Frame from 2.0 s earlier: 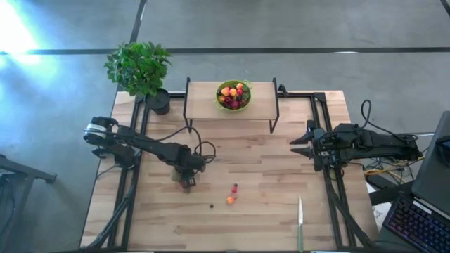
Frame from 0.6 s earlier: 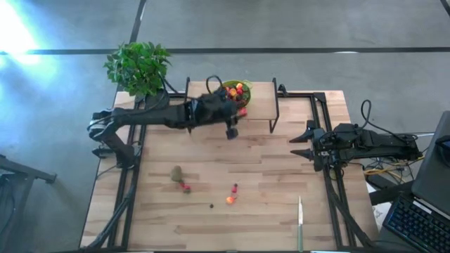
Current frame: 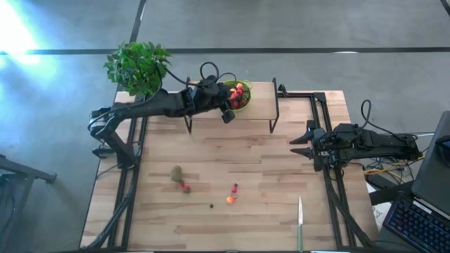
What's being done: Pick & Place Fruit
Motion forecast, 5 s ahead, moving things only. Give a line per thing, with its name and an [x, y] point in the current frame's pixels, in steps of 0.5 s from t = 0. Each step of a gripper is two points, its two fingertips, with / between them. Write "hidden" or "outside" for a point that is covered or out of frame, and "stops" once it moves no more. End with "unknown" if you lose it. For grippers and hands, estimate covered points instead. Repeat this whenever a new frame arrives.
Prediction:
pink-red strawberry: [233, 96] [230, 99] [229, 101] [233, 106] stops
robot's left gripper: [233, 93]/[236, 98] [231, 97]/[234, 101] [231, 96]/[234, 102] [231, 92]/[235, 101] [222, 109]/[225, 119] [214, 143]/[214, 154] [216, 180]/[213, 191] [215, 198]/[211, 208] [213, 199]/[210, 208] [213, 201]/[210, 209] [214, 203]/[211, 210]

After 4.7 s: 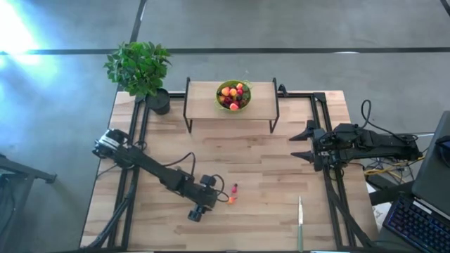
robot's left gripper: [214, 202]/[211, 211] [213, 204]/[211, 209] [213, 204]/[211, 208] [216, 200]/[215, 203] [234, 163]/[234, 165] [247, 126]/[248, 129] [244, 88]/[245, 91] [237, 93]/[239, 96] [236, 97]/[237, 100] [235, 95]/[238, 102] [237, 99]/[240, 106]

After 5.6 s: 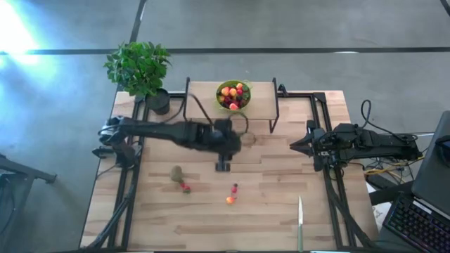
red strawberry with green leaves: [186, 188] [186, 188] hidden hidden hidden hidden hidden hidden [140, 196] [139, 202] [139, 204]
robot's left gripper: [235, 142]/[236, 150] [208, 170]/[207, 179] [193, 175]/[192, 183] [186, 181]/[184, 189] [188, 186]/[185, 193] [189, 187]/[187, 194] [189, 187]/[187, 194] [189, 187]/[186, 195] [190, 189]/[188, 194] [200, 195]/[199, 198] [202, 189]/[197, 199]

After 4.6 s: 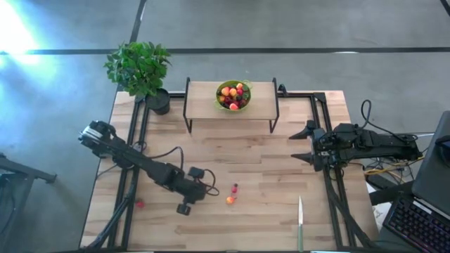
robot's left gripper: [202, 196]/[201, 199] [200, 184]/[196, 194] [199, 176]/[196, 186] [197, 173]/[194, 182] [196, 173]/[193, 181] [196, 175]/[194, 181] [198, 176]/[196, 180] [201, 178]/[200, 181] [201, 180]/[201, 180] [215, 167]/[215, 168] [237, 136]/[237, 136]

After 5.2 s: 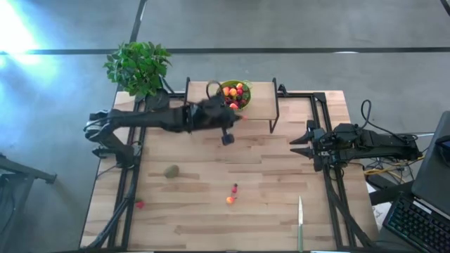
small red fruit: [244, 118] [238, 96] [233, 93] [231, 97] [229, 99] stops
robot's left gripper: [241, 118]/[241, 118] [234, 91]/[234, 91] [230, 95]/[230, 95] [229, 95]/[231, 98] [228, 96]/[231, 102] [208, 125]/[208, 132] [184, 167]/[183, 174] [161, 185]/[159, 192] [153, 207]/[153, 214] [154, 207]/[155, 215] [141, 207]/[143, 217]

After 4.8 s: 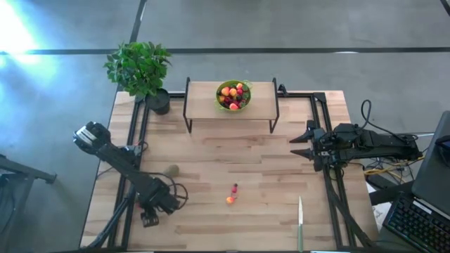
red strawberry with green leaves: hidden hidden hidden hidden hidden hidden hidden hidden [205, 190] [233, 156] [239, 115]
robot's left gripper: [143, 209]/[145, 218] [138, 204]/[140, 214] [137, 206]/[140, 215] [140, 195]/[141, 205] [137, 189]/[137, 198] [136, 188]/[137, 197] [137, 189]/[137, 196] [148, 197]/[148, 203] [198, 193]/[197, 200] [240, 157]/[239, 165] [239, 102]/[242, 109]

